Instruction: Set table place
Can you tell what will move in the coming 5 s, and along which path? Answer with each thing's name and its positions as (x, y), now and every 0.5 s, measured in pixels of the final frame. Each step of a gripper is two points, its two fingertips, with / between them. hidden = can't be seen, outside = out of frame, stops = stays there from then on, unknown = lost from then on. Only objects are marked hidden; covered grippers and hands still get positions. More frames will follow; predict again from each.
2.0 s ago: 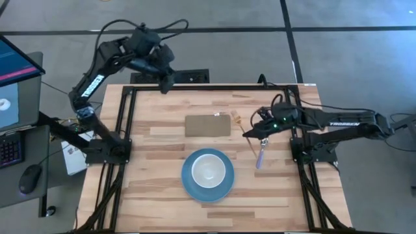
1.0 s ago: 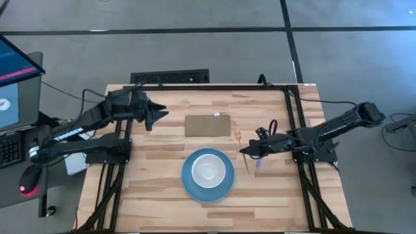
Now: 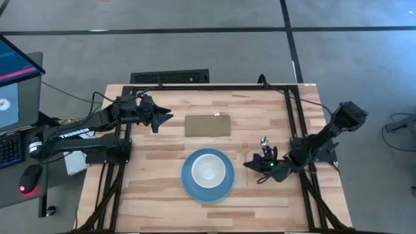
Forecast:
gold fork: (246, 163) (243, 166) (242, 166) (238, 170) stops
robot's right gripper: (243, 164)/(244, 165) (241, 168)/(241, 168) (241, 168)/(241, 169) (240, 170)/(241, 171) (238, 168)/(240, 169) (234, 156)/(236, 157) (237, 154)/(240, 154) (232, 151)/(234, 151) (241, 149)/(243, 149) (239, 149)/(241, 148) (234, 149)/(237, 148)

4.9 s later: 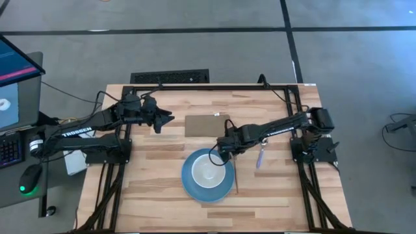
gold fork: (235, 170) (235, 170) (235, 170) (235, 170) (235, 170) (235, 170) (237, 169) (239, 170) (240, 177) (240, 176) (237, 171)
robot's right gripper: (235, 149)/(237, 148) (233, 151)/(238, 148) (231, 151)/(237, 148) (233, 154)/(238, 151) (232, 154)/(237, 152) (233, 155)/(237, 153) (234, 156)/(237, 154) (236, 156)/(236, 156) (236, 161)/(236, 161) stops

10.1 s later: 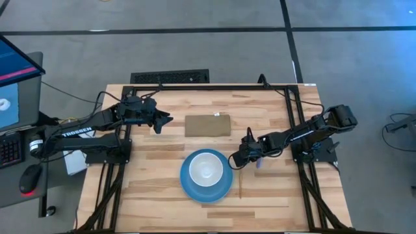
robot's right gripper: (241, 160)/(243, 159) (241, 160)/(243, 159) (239, 160)/(244, 158) (241, 157)/(247, 155) (263, 146)/(271, 145) (261, 138)/(268, 133) (263, 138)/(268, 134) (264, 138)/(268, 134) (264, 139)/(267, 135) (264, 141)/(267, 137) (262, 142)/(263, 141)

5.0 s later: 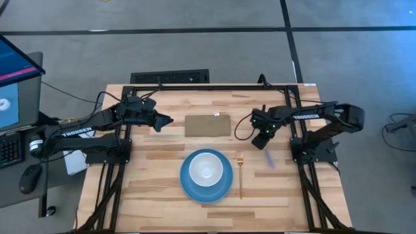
spoon with purple handle: (267, 153) (269, 153) (257, 153) (239, 162) (223, 175) (216, 177) (211, 175) stops
robot's left gripper: (170, 117)/(173, 119) (170, 117)/(173, 119) (170, 117)/(173, 119) (170, 117)/(173, 119) (167, 120)/(171, 123) (167, 121)/(170, 124) (167, 121)/(170, 124) (167, 120)/(170, 123) (161, 99)/(165, 103) (146, 91)/(152, 95) (140, 94)/(145, 98)
robot's right gripper: (262, 142)/(263, 141) (262, 142)/(262, 142) (249, 140)/(249, 140) (226, 148)/(226, 148) (209, 166)/(209, 166) (207, 169)/(207, 169) (207, 169)/(207, 167) (204, 147)/(204, 146) (263, 72)/(265, 71) (296, 85)/(298, 85) (296, 93)/(297, 92)

